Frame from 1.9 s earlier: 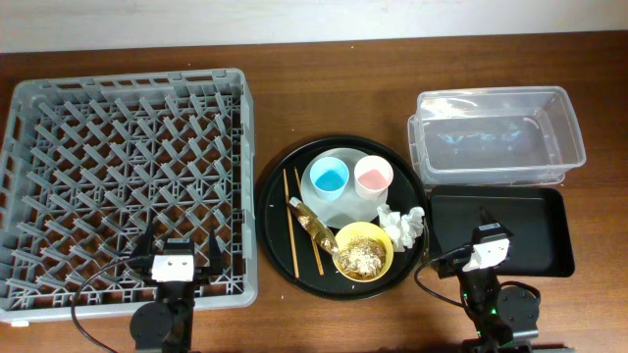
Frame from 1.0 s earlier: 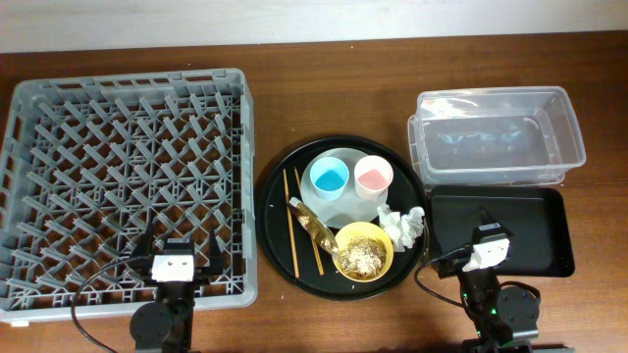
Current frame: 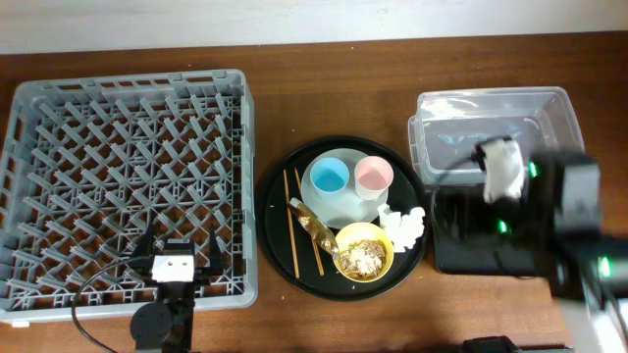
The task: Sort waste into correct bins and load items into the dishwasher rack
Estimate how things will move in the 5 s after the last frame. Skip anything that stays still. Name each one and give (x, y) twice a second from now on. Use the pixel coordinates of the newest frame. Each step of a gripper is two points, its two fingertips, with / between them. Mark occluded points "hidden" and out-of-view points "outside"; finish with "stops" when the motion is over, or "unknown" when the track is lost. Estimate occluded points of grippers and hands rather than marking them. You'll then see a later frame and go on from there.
gold snack wrapper: (314, 227) (314, 227) hidden hidden hidden (486, 132) (521, 144) stops
crumpled white napkin: (401, 227) (401, 227) (401, 227) (401, 227) (401, 227) (401, 227) (401, 227) (402, 229) (404, 239) (463, 147) hidden
robot's right gripper: (425, 199)/(475, 190) (305, 258)/(337, 233) (299, 247)/(322, 221) (310, 249)/(330, 227) (298, 203)/(298, 203) (483, 116)/(513, 132) (466, 151)/(505, 174) (383, 234)/(427, 240) (388, 226)/(417, 231) (470, 130)/(472, 131) (468, 119)/(518, 137)

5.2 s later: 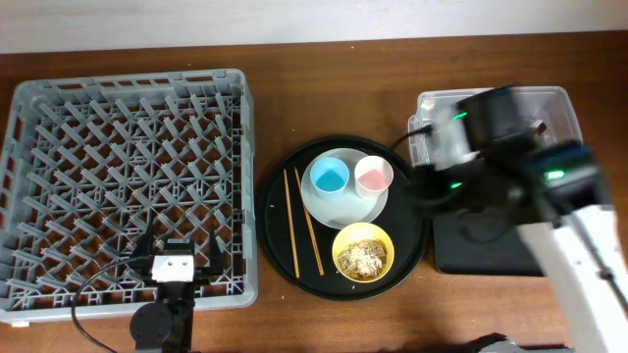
yellow bowl: (363, 252) (364, 252) (365, 251) (369, 249) (374, 248) (391, 242) (428, 230) (470, 215) (504, 202) (501, 196) (486, 204)
food scraps: (362, 258) hidden hidden hidden hidden hidden hidden hidden (508, 241) (505, 236) (505, 236)
robot's right gripper: (410, 191)/(432, 191) (323, 271)/(345, 258) (333, 266)/(343, 260) (344, 266)/(352, 261) (347, 268)/(351, 265) (353, 266)/(353, 265) (457, 199)/(457, 199) (494, 186)/(495, 187) (515, 193)/(515, 193) stops

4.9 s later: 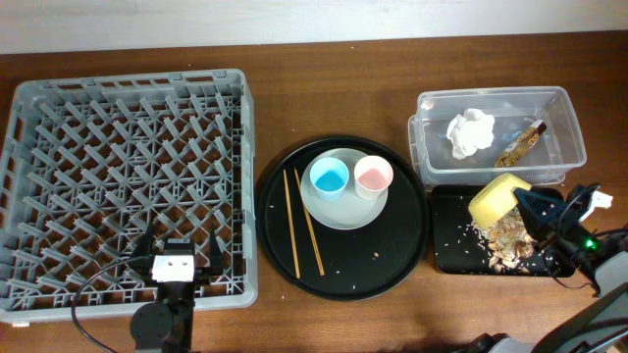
yellow bowl: (498, 200) (435, 218) (387, 246) (379, 247) stops
wooden chopstick: (291, 224) (291, 224) (291, 224) (291, 224) (291, 224) (291, 224) (291, 224) (291, 224) (291, 224) (294, 224) (283, 178)
robot's left gripper: (154, 224)/(210, 225) (154, 225)/(210, 225) (154, 225)/(209, 225) (154, 225)/(209, 225) (154, 225)/(209, 225) (160, 205)/(225, 231) (217, 214)/(256, 215) (282, 214)/(300, 214) (284, 224)/(296, 224) (288, 224)/(297, 223) (287, 195)/(287, 195)
robot's right gripper: (515, 192)/(515, 192) (448, 191)/(448, 191) (361, 248)/(364, 247) (372, 231)/(393, 226) (477, 192)/(534, 212) stops

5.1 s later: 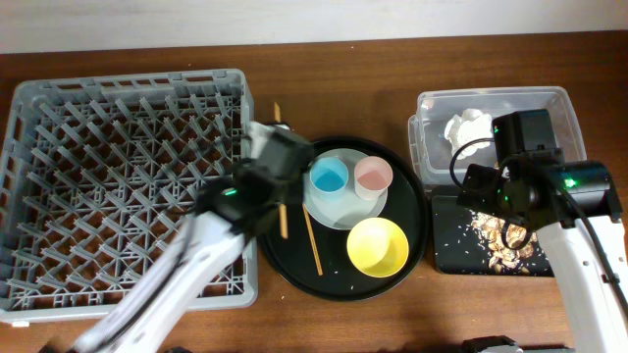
wooden chopstick: (281, 171) (246, 174) (230, 183) stops
wooden chopstick: (308, 222) (308, 222) (308, 222) (308, 222) (306, 222) (301, 214) (258, 174) (226, 166) (230, 180) stops
robot's left gripper: (283, 176)/(283, 176) (224, 170)/(224, 170) (226, 165)/(241, 165) (300, 228)/(316, 226) (300, 238)/(315, 235) (306, 236)/(306, 236) (247, 160)/(247, 160) (231, 177)/(231, 177) (237, 167)/(255, 165) (216, 176)/(249, 170) (174, 196)/(223, 180)
robot's right gripper: (474, 193)/(530, 211) (474, 192)/(530, 210) (474, 193)/(530, 210) (474, 192)/(530, 210) (474, 193)/(530, 210) (474, 193)/(530, 211) (474, 193)/(530, 210) (474, 192)/(530, 210) (474, 193)/(530, 210) (434, 152)/(481, 170) (299, 192)/(323, 175)

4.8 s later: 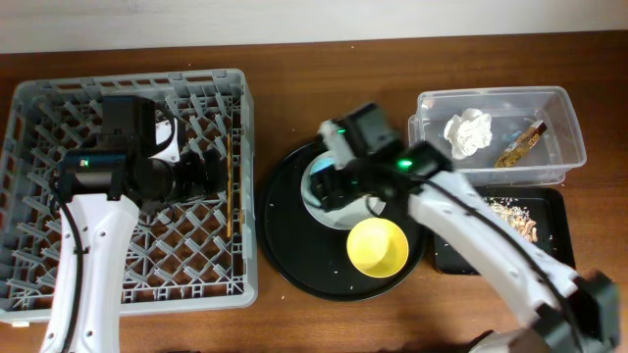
blue cup: (329, 177) hidden hidden (367, 146) (337, 163) (322, 164) (318, 165) (316, 168) (194, 123) hidden (194, 151)
robot's left gripper: (178, 193)/(226, 176) (173, 197)/(222, 180) (173, 197)/(222, 180) (265, 141)/(277, 164) (316, 154)/(316, 194) (320, 165)/(318, 191) (322, 167)/(319, 193) (313, 159)/(310, 185) (177, 140)/(207, 132) (170, 137)/(198, 128) (165, 146)/(209, 131)
robot's right gripper: (315, 190)/(348, 173) (303, 191)/(318, 180) (316, 189)/(317, 189) (398, 141)/(398, 140) (359, 181)/(359, 181) (342, 177)/(342, 176) (363, 153)/(363, 152) (347, 197)/(347, 197) (413, 167)/(416, 165) (417, 167)/(420, 166) (409, 172)/(428, 164)

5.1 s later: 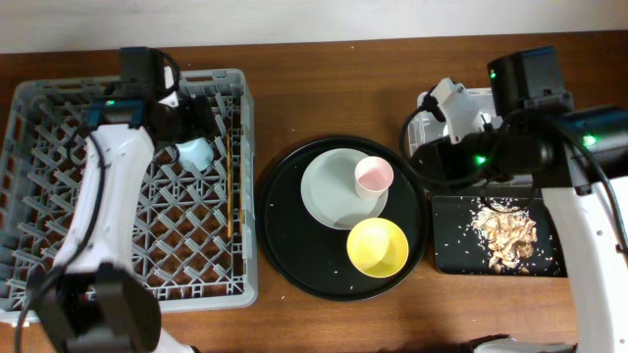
pink cup: (373, 176) (373, 176) hidden hidden (337, 131) (304, 152) (299, 153) (301, 151) (302, 151) (291, 156) (193, 162)
robot's left gripper: (170, 137)/(212, 122) (169, 166)/(217, 149) (170, 166)/(217, 149) (188, 163)/(232, 151) (263, 142)/(276, 173) (297, 150)/(302, 185) (298, 156)/(300, 183) (295, 155)/(298, 180) (294, 155)/(297, 180) (280, 148)/(286, 170) (172, 169)/(201, 164)
robot's right gripper: (407, 170)/(427, 162) (357, 177)/(367, 172) (355, 190)/(362, 186) (352, 145)/(352, 145) (346, 139)/(346, 139) (318, 169)/(318, 169) (314, 160)/(314, 159) (322, 154)/(323, 137) (335, 141)/(335, 141) (317, 186)/(317, 186) (352, 158)/(353, 157)

